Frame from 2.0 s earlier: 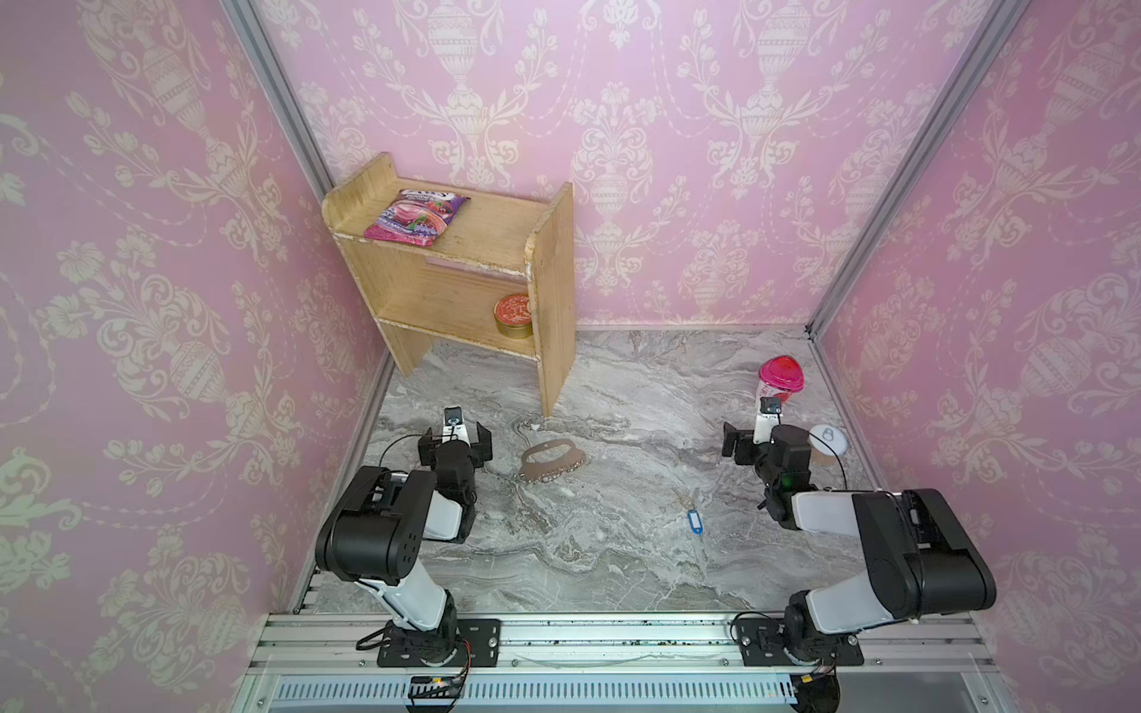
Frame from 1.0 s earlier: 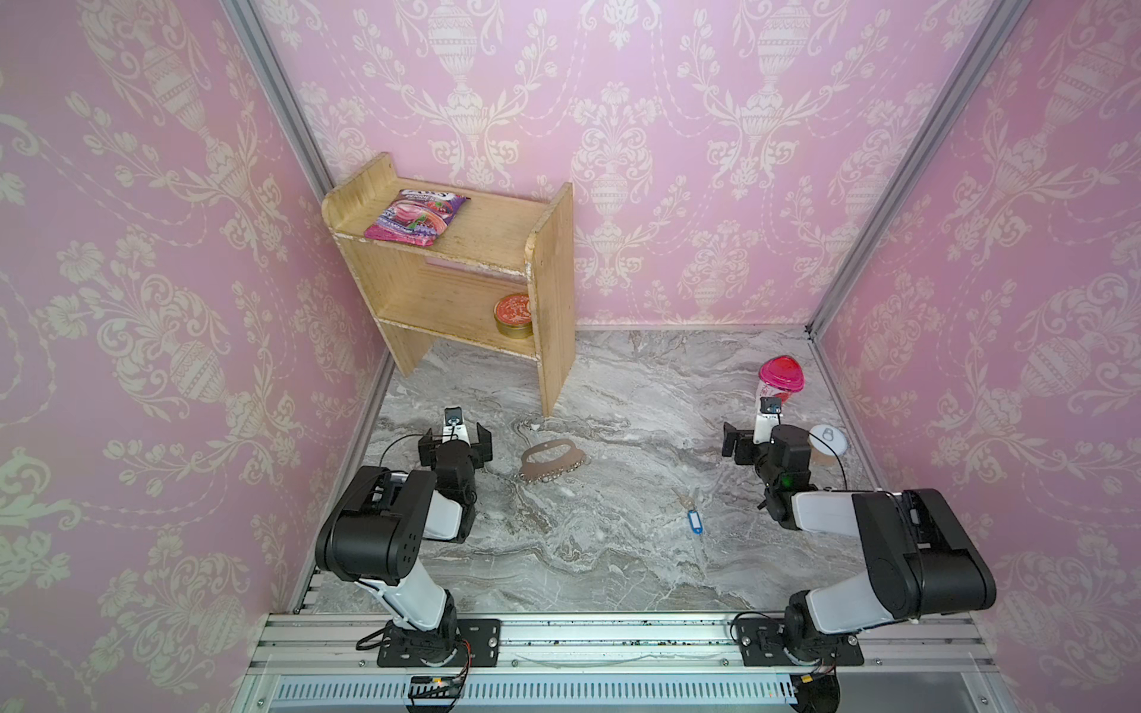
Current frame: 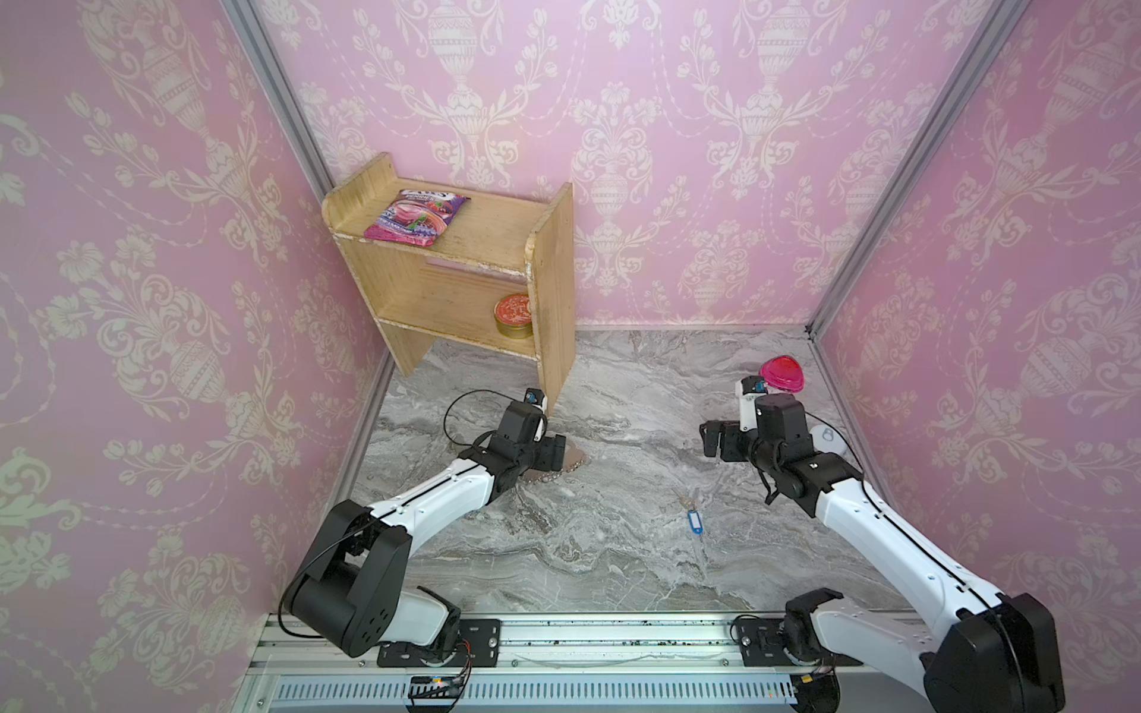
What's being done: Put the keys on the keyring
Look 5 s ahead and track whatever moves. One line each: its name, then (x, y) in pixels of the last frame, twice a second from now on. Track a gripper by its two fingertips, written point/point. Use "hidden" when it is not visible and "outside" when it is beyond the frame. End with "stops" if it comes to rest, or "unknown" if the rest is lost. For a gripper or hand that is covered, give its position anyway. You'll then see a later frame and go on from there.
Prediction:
metal keyring plate with small rings: (551, 460) (553, 462) (556, 463) hidden hidden hidden hidden hidden hidden hidden (589, 477)
robot's left gripper: (525, 437)/(562, 444) (548, 449)/(577, 454) (562, 464)/(585, 465) (577, 471)/(598, 474) (579, 492)/(590, 496) (571, 489)/(581, 492) (570, 489)/(578, 492) (572, 489)/(576, 490) (571, 490)/(576, 491) (573, 485)/(573, 485) (591, 461)/(592, 461)
robot's right gripper: (702, 427)/(746, 426) (701, 436)/(745, 436) (698, 438)/(741, 438) (696, 439)/(739, 438) (698, 436)/(741, 437) (698, 436)/(741, 437) (699, 436)/(743, 437) (700, 436)/(744, 437) (702, 436)/(746, 438) (702, 437)/(746, 438) (668, 435)/(703, 419)

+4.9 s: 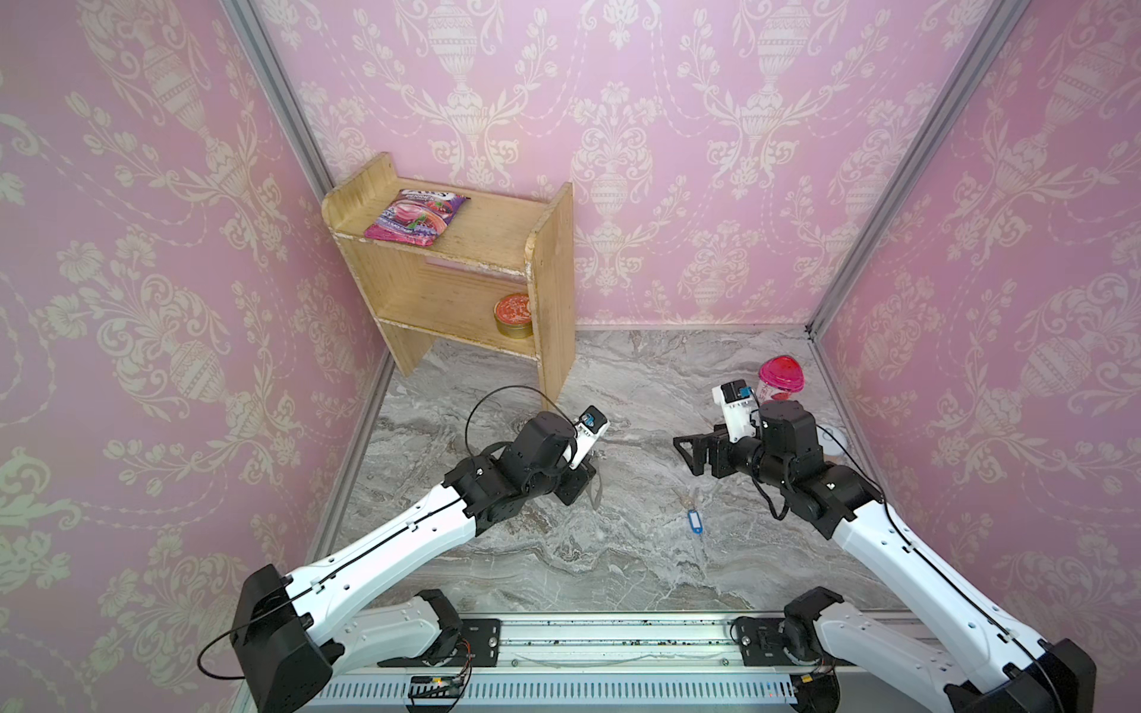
metal keyring plate with small rings: (585, 478) (608, 474) (620, 478) (635, 488) (628, 478) (636, 492) (647, 486) (654, 481) (649, 478) stops
robot's left gripper: (588, 459)/(588, 459) (606, 461)/(606, 462) (623, 470)/(623, 470) (632, 469)/(632, 470) (632, 470)/(632, 470) (633, 470)/(633, 471) (631, 452)/(636, 476) (639, 452)/(642, 464) (646, 456)/(648, 467) stops
robot's right gripper: (675, 440)/(713, 429) (651, 449)/(671, 416) (642, 467)/(650, 434) (647, 476)/(650, 452) (635, 486)/(636, 472) (637, 475)/(637, 474) (646, 469)/(646, 468) (660, 466)/(660, 466) stops

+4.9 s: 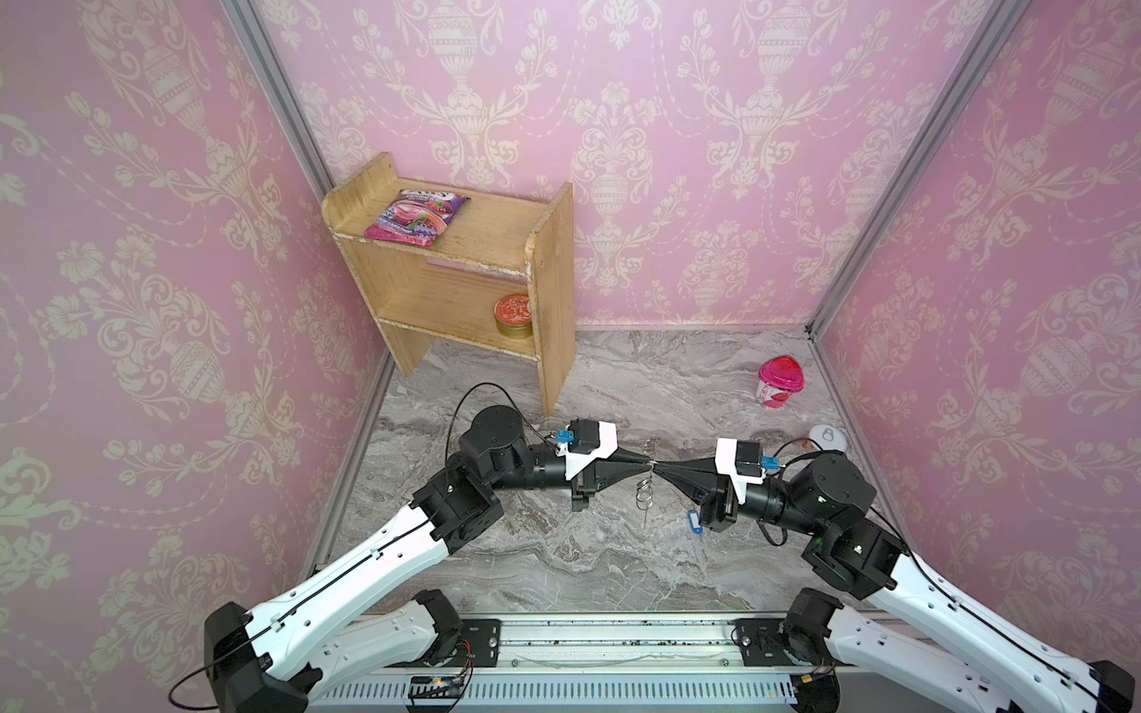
robot's left gripper: (649, 462)/(650, 468) (640, 462)/(640, 462) (639, 483)/(639, 483) (640, 484)/(640, 485) (644, 483)/(644, 484) (646, 473)/(646, 479) (648, 454)/(651, 472) (658, 464)/(659, 475) (662, 469)/(662, 472) (661, 473)/(661, 474) (651, 486)/(651, 487)
robot's right gripper: (655, 466)/(655, 466) (665, 480)/(675, 448) (655, 478)/(663, 453) (649, 487)/(654, 469) (645, 489)/(648, 476) (649, 480)/(649, 480) (665, 473)/(665, 473) (664, 471)/(664, 471) (663, 474)/(663, 474) (663, 486)/(667, 470) (676, 495)/(693, 464)

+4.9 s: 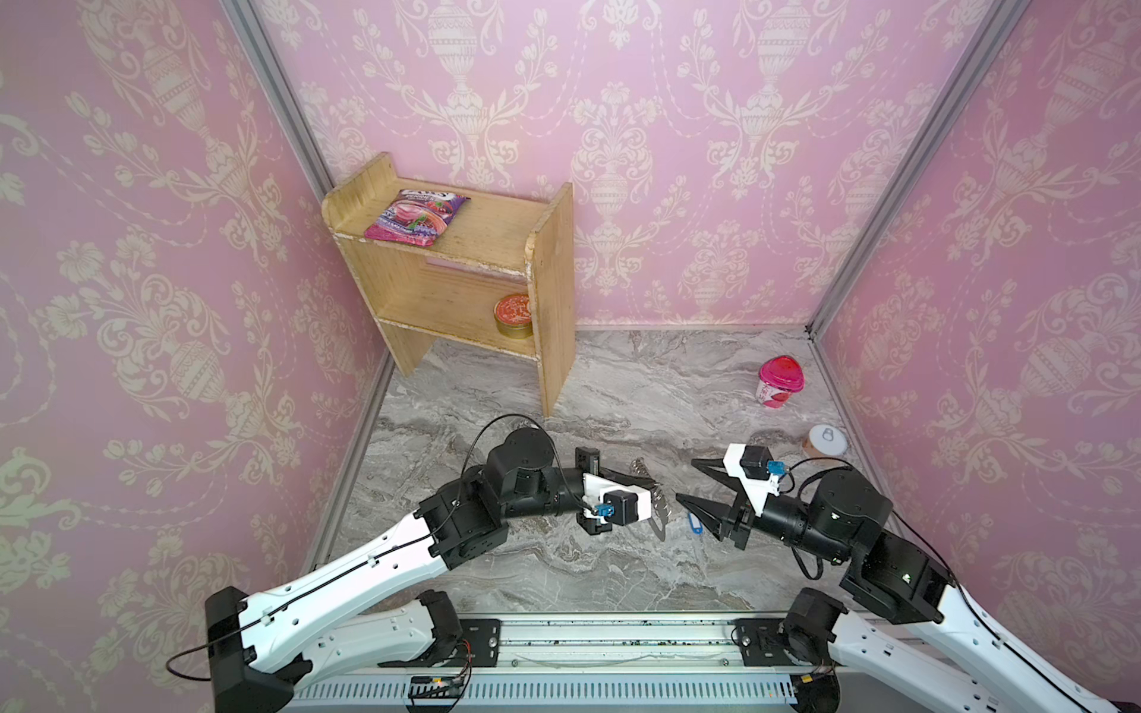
metal keyring plate with small rings: (651, 497) (642, 500) (633, 503) (628, 509) (628, 519) stops
key with blue tag: (693, 517) (693, 517) (693, 517) (693, 517) (693, 517) (693, 517) (684, 498) hidden (670, 538) stops
robot's left gripper: (653, 483)/(653, 484) (640, 496)/(640, 496) (637, 503)/(637, 504) (627, 495)/(627, 495) (627, 502)/(628, 503) stops
robot's right gripper: (676, 495)/(690, 464) (668, 495)/(699, 468) (667, 494)/(709, 486) (686, 486)/(713, 494) (691, 500)/(704, 505) (687, 503)/(697, 507) (689, 498)/(689, 498) (672, 482)/(673, 482) (658, 518)/(658, 518) (660, 524)/(666, 523) (665, 531)/(676, 529)

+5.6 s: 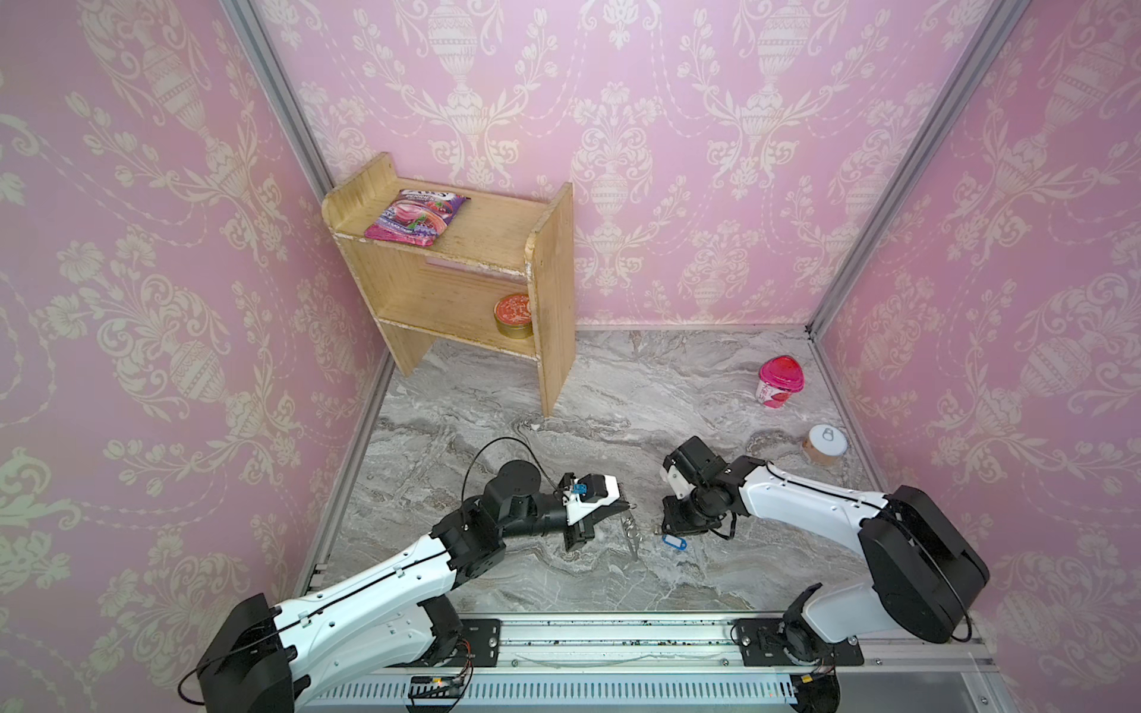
metal keyring plate with small rings: (629, 522) (629, 522) (631, 522) (647, 515) (666, 514) (675, 514) (680, 515) (686, 522) (685, 519) (680, 502) (682, 495)
key with blue tag: (670, 540) (670, 540) (665, 515) (681, 492) (706, 491) (711, 509) (708, 522) (711, 520) (707, 522) (702, 518) (698, 512)
robot's left gripper: (628, 506)/(628, 507) (627, 507)/(628, 507) (627, 507)/(628, 507) (642, 496)/(642, 496) (675, 512)/(675, 513) (679, 514)/(679, 515) (682, 507)/(682, 508) (687, 516)/(687, 517) (688, 517)/(688, 517) (683, 498)/(683, 499) (686, 494)/(686, 494)
robot's right gripper: (663, 530)/(670, 529) (663, 530)/(668, 529) (660, 519)/(660, 519) (693, 474)/(693, 474) (719, 474)/(719, 474) (714, 503)/(714, 503) (713, 521)/(713, 521) (717, 516)/(717, 516) (712, 516)/(712, 516) (708, 511)/(708, 511) (703, 500)/(703, 500)

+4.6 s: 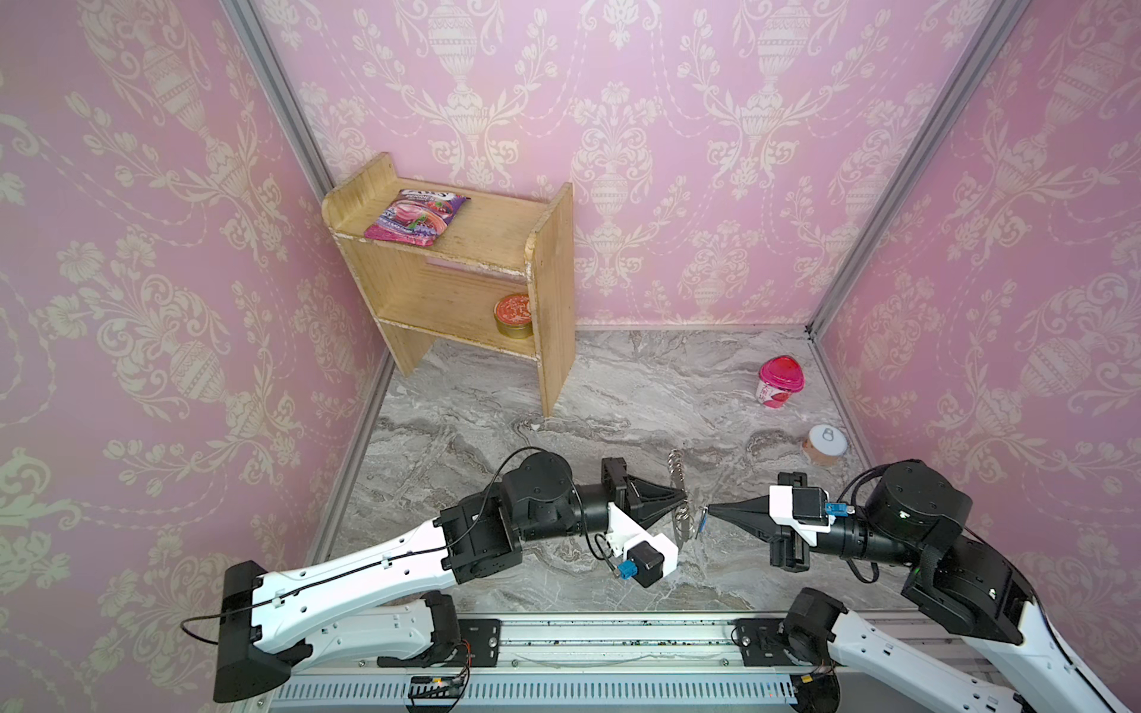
metal keyring plate with small rings: (679, 497) (683, 494) (684, 488) (692, 479) stops
key with blue tag: (701, 517) (697, 510) (697, 507) (708, 508) (709, 502) (704, 497) stops
robot's left gripper: (683, 495)/(683, 496) (687, 494)/(687, 495) (687, 493)/(687, 493) (695, 487)/(694, 487) stops
robot's right gripper: (706, 509)/(706, 509) (701, 498)/(701, 498) (701, 498)/(701, 498) (712, 498)/(712, 498) (715, 493)/(715, 493) (708, 489)/(709, 489) (708, 489)/(708, 489) (708, 488)/(708, 488) stops

